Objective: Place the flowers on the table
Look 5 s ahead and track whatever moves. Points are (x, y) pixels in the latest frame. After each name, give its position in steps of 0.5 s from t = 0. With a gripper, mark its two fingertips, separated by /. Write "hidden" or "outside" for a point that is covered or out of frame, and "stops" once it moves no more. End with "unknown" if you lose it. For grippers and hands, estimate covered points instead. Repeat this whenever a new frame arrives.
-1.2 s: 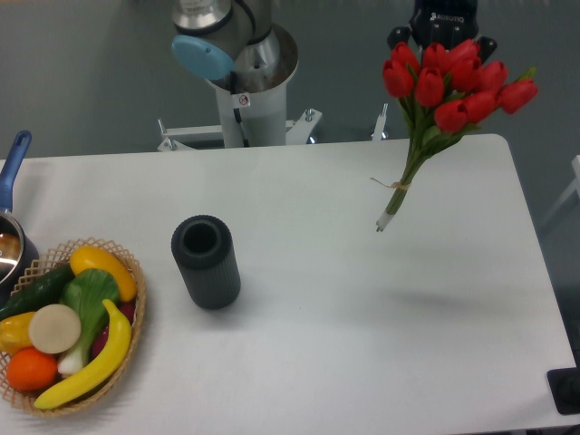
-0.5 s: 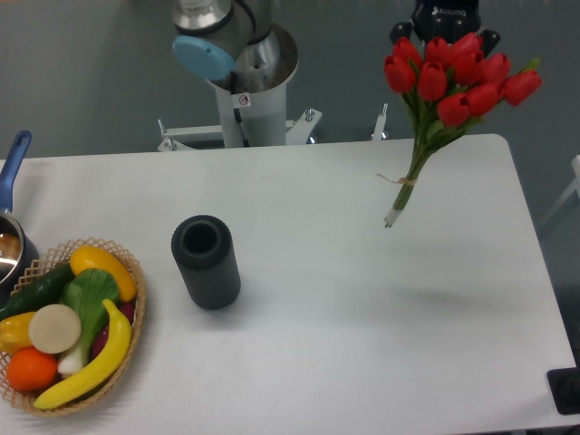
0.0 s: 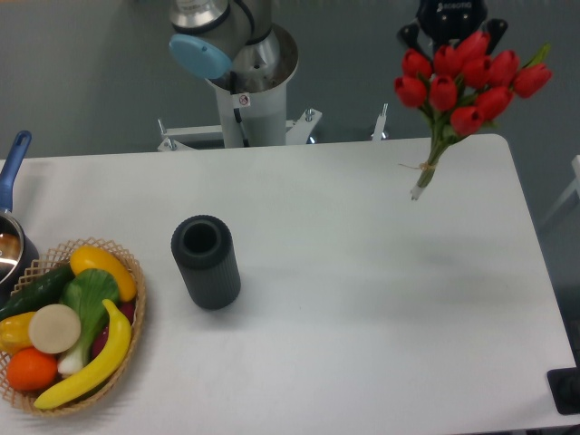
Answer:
red tulip bouquet: (459, 101) (421, 141) (388, 178) (366, 213) (357, 241) (357, 251) (356, 260) stops
gripper: (463, 97)/(445, 99) (424, 128)/(408, 128) (387, 172)/(372, 170) (375, 205)/(362, 202) (365, 236)/(352, 232) (368, 237)/(355, 233) (374, 245)/(353, 237) (400, 247)/(350, 231) (470, 199)/(412, 183) (510, 144)/(452, 121) (518, 131)/(463, 108)

